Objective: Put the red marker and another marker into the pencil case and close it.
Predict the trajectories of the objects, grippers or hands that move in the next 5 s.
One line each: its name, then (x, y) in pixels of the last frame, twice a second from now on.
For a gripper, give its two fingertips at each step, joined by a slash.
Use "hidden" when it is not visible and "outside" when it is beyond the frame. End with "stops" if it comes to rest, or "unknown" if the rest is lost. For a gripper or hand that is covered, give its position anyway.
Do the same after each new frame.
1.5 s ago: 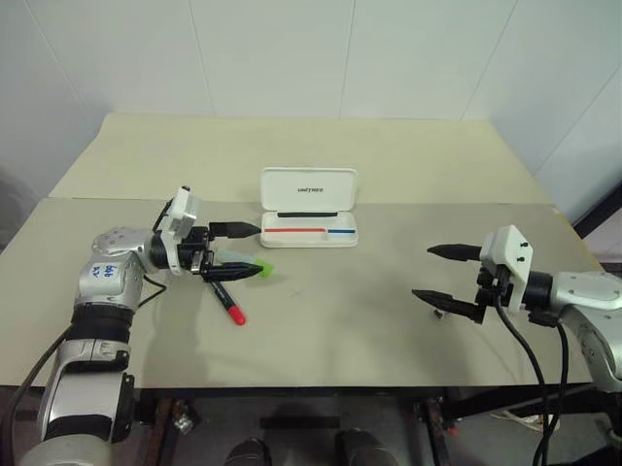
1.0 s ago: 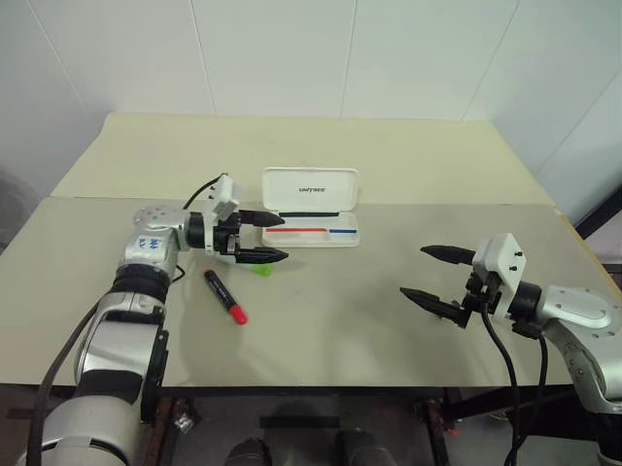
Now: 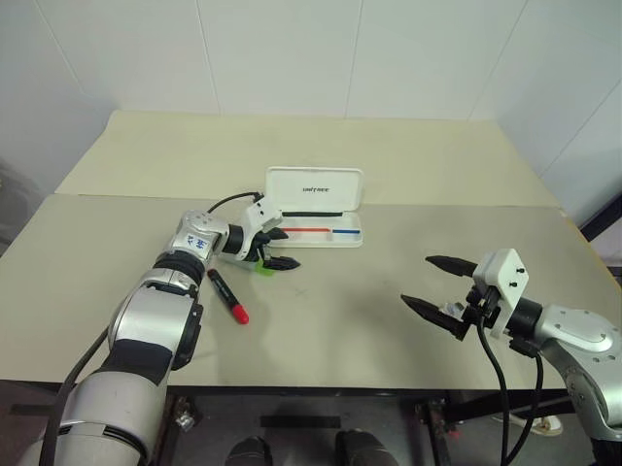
white pencil case: (311, 208) (314, 198) (317, 189) (333, 196) (351, 237) (358, 266) (354, 277) stops
left gripper: (289, 237)/(300, 264) (294, 233)/(302, 252) (299, 229)/(304, 239) (307, 237)/(311, 244) (319, 278)/(321, 285) (323, 304)/(324, 312) (317, 313)/(318, 319) (306, 284)/(319, 301) (291, 247)/(317, 275) (235, 250)/(280, 270) (206, 272)/(248, 281)
right gripper: (425, 258)/(400, 295) (425, 251)/(401, 288) (425, 243)/(401, 282) (430, 243)/(407, 281) (449, 255)/(424, 293) (456, 259)/(430, 297) (455, 256)/(428, 294) (445, 254)/(422, 292) (433, 252)/(415, 289) (424, 255)/(415, 296) (423, 252)/(417, 295)

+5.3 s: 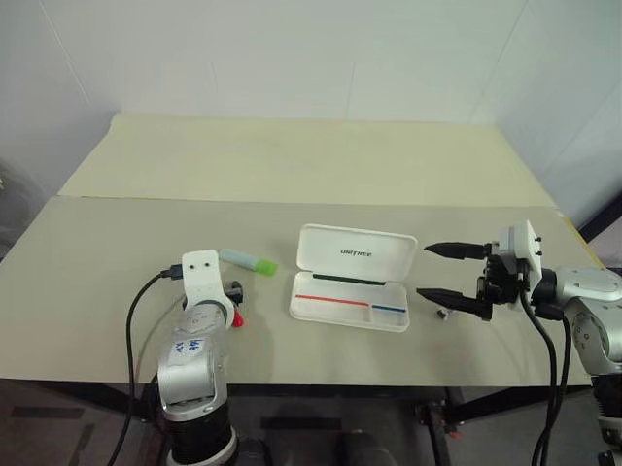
black marker with red cap: (224, 299) (212, 288) (268, 267) (324, 274) (350, 281) (360, 293) stops
left gripper: (208, 279)/(237, 282) (204, 266)/(218, 266) (274, 251)/(282, 260) (340, 266)/(341, 282) (367, 275)/(369, 290) (382, 275)/(381, 303) (384, 259)/(386, 301) (349, 181)/(379, 214) (276, 188)/(311, 211) (252, 225)/(262, 259) (251, 240)/(251, 273)
right gripper: (424, 248)/(416, 289) (425, 239)/(414, 281) (429, 241)/(416, 281) (441, 246)/(424, 285) (458, 255)/(434, 294) (467, 258)/(441, 296) (469, 255)/(442, 293) (460, 248)/(436, 286) (441, 240)/(423, 279) (432, 238)/(414, 277) (437, 246)/(417, 284)

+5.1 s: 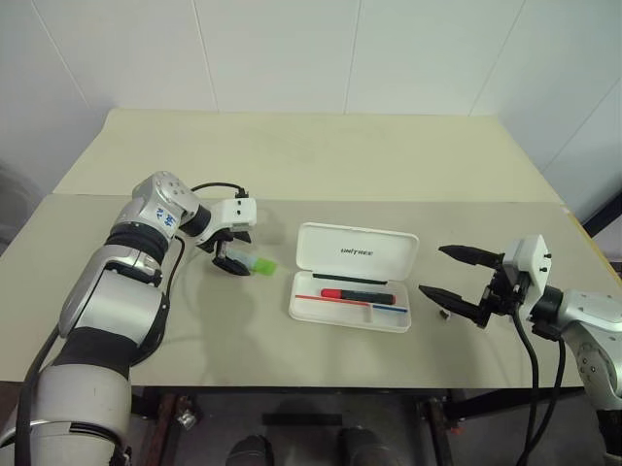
green highlighter: (247, 261) (247, 261) (248, 261) (277, 229) (306, 197) (335, 268) (336, 301) (340, 297) (341, 298) (338, 301) (334, 304)
left gripper: (251, 242)/(250, 274) (251, 245)/(250, 277) (251, 251)/(252, 269) (280, 219)/(281, 238) (310, 186)/(311, 208) (338, 258)/(337, 281) (339, 291)/(337, 312) (344, 287)/(342, 307) (345, 289)/(342, 309) (342, 290)/(338, 311) (338, 291)/(334, 313)
right gripper: (438, 249)/(418, 285) (444, 249)/(423, 287) (445, 251)/(423, 289) (449, 257)/(433, 300) (454, 262)/(444, 311) (446, 269)/(441, 321) (442, 274)/(436, 326) (441, 273)/(432, 323) stops

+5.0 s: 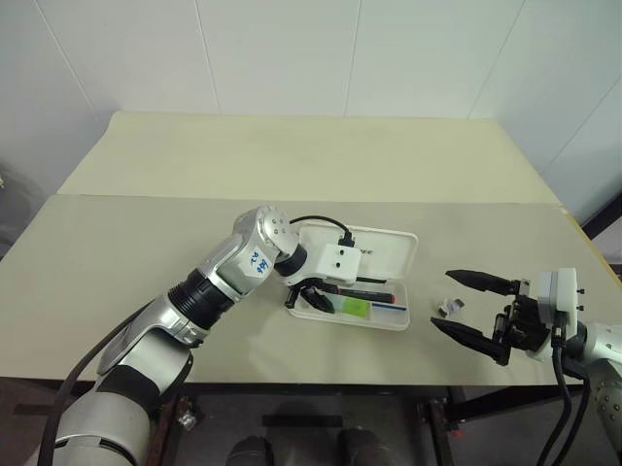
small grey and white eraser: (450, 309) (450, 309) (450, 309) (450, 309) (450, 309) (452, 309) (456, 311) (458, 310) (449, 287) (422, 283) (405, 300)
left gripper: (338, 291)/(334, 313) (345, 281)/(332, 327) (350, 277)/(334, 325) (353, 272)/(345, 321) (343, 273)/(334, 326) (331, 268)/(318, 326) (324, 262)/(311, 320) (320, 261)/(305, 320) (313, 262)/(299, 319) (303, 265)/(291, 319) (296, 271)/(284, 324)
right gripper: (445, 273)/(431, 318) (445, 273)/(431, 317) (444, 270)/(428, 315) (459, 278)/(428, 305) (467, 288)/(427, 301) (469, 296)/(431, 300) (469, 307)/(441, 306) (465, 305)/(450, 305) (453, 282)/(442, 287) (425, 276)/(416, 286) (407, 288)/(401, 304)

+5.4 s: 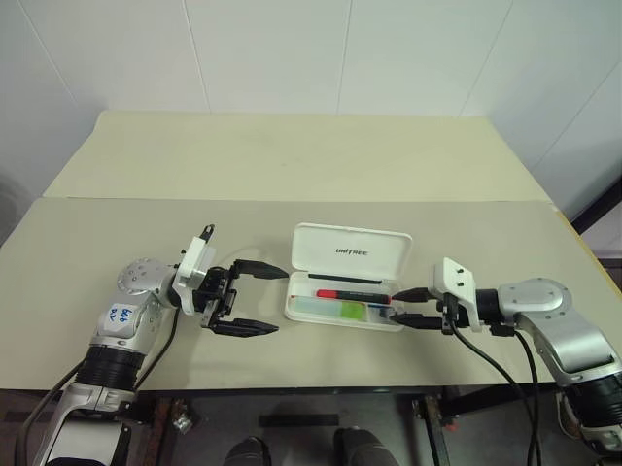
white pencil case: (354, 278) (354, 278) (354, 278) (354, 278) (354, 278) (354, 278) (354, 278) (355, 286) (355, 299) stops
left gripper: (290, 276)/(279, 328) (291, 274)/(281, 327) (293, 272)/(283, 325) (289, 237)/(285, 290) (284, 204)/(286, 243) (287, 211)/(287, 220) (301, 217)/(301, 220) (319, 234)/(319, 238) (330, 260)/(328, 265) (328, 285)/(325, 290) (333, 297)/(330, 302)
right gripper: (392, 297)/(390, 317) (397, 286)/(391, 320) (407, 280)/(398, 318) (412, 267)/(401, 307) (429, 247)/(415, 289) (440, 240)/(426, 285) (444, 245)/(428, 290) (452, 249)/(437, 294) (456, 248)/(445, 294) (466, 254)/(462, 303) (462, 250)/(454, 298)

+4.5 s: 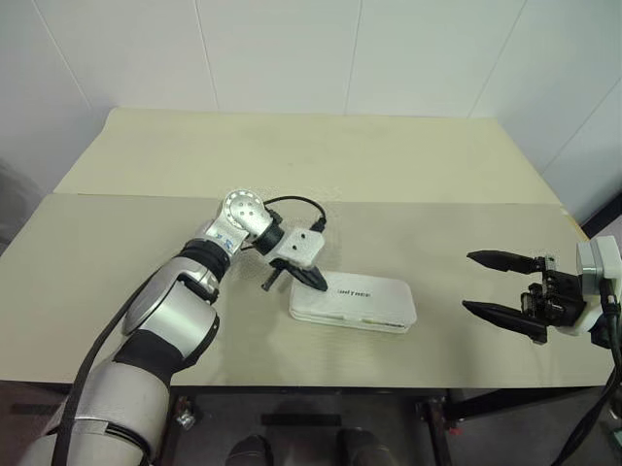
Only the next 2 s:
left gripper: (328, 285)/(325, 290) (333, 297)/(330, 302) (319, 270)/(317, 274) (295, 246)/(295, 250) (275, 228)/(274, 264)
right gripper: (466, 254)/(462, 303) (462, 250)/(454, 298) (457, 244)/(450, 290) (454, 237)/(448, 282) (451, 238)/(447, 282)

